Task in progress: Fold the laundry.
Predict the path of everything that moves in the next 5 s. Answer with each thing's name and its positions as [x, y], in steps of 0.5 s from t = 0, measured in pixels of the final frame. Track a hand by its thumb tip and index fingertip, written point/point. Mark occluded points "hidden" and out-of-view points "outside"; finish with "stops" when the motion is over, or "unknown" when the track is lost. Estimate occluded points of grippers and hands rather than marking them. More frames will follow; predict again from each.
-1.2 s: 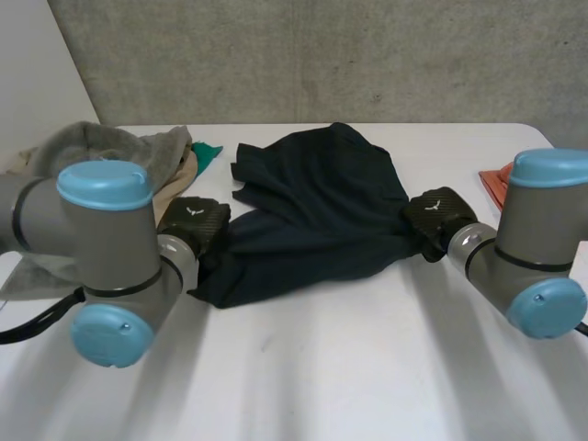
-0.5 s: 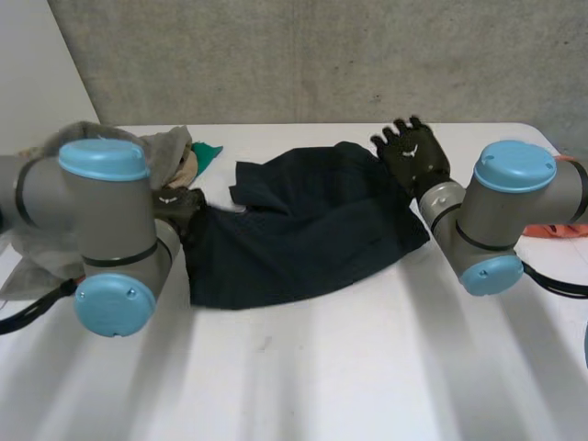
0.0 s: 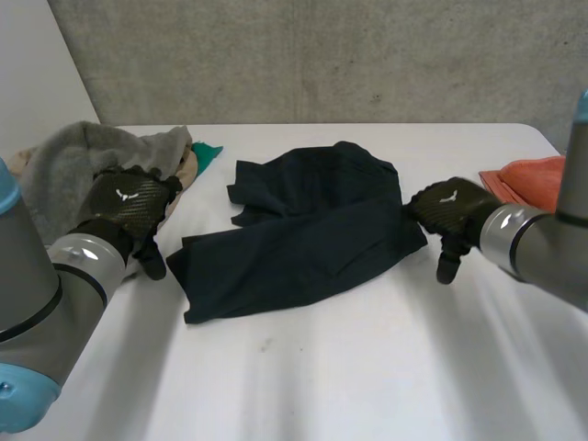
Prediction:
dark navy shorts: [301, 234] [301, 233] [303, 224] [307, 210] [314, 222] [335, 252] [338, 41] [323, 198] [354, 302] [361, 284] [363, 285]
left robot hand: [157, 275]/[175, 188] [202, 347]/[219, 292] [199, 278]/[212, 254] [190, 234]/[208, 204] [191, 239]/[207, 214] [187, 278]/[199, 263] outside [191, 270]/[202, 250] [169, 367]/[223, 303] [247, 229]/[266, 156] [302, 371]/[321, 289]
right robot hand: [445, 279]/[407, 213] [407, 265]/[381, 240] [422, 255]/[397, 226] [420, 280]/[399, 220] [421, 270]/[404, 240] [483, 281]/[459, 256] outside [430, 240]/[416, 223] [507, 329]/[483, 304] [467, 223]/[454, 209] [477, 225]/[463, 209]

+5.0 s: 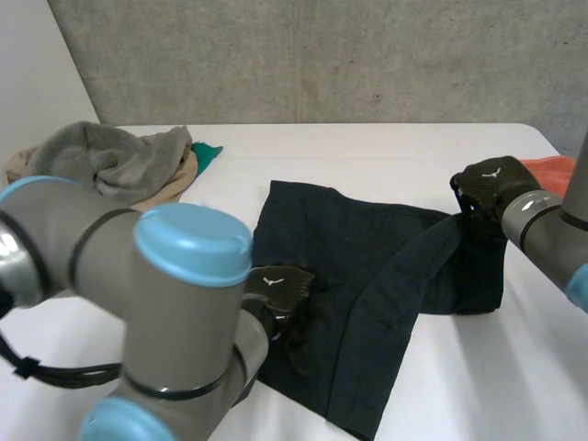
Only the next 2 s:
dark navy shorts: [363, 285] [369, 285] [369, 285] [375, 289] [367, 280]
left robot hand: [302, 371]/[321, 289] [366, 405]/[374, 336] [368, 418]/[379, 338] [385, 413]/[397, 386] [250, 305]/[267, 280]
right robot hand: [477, 225]/[463, 209] [488, 214]/[473, 199] [487, 216]/[471, 201] [488, 214]/[474, 200] [498, 289]/[475, 266]

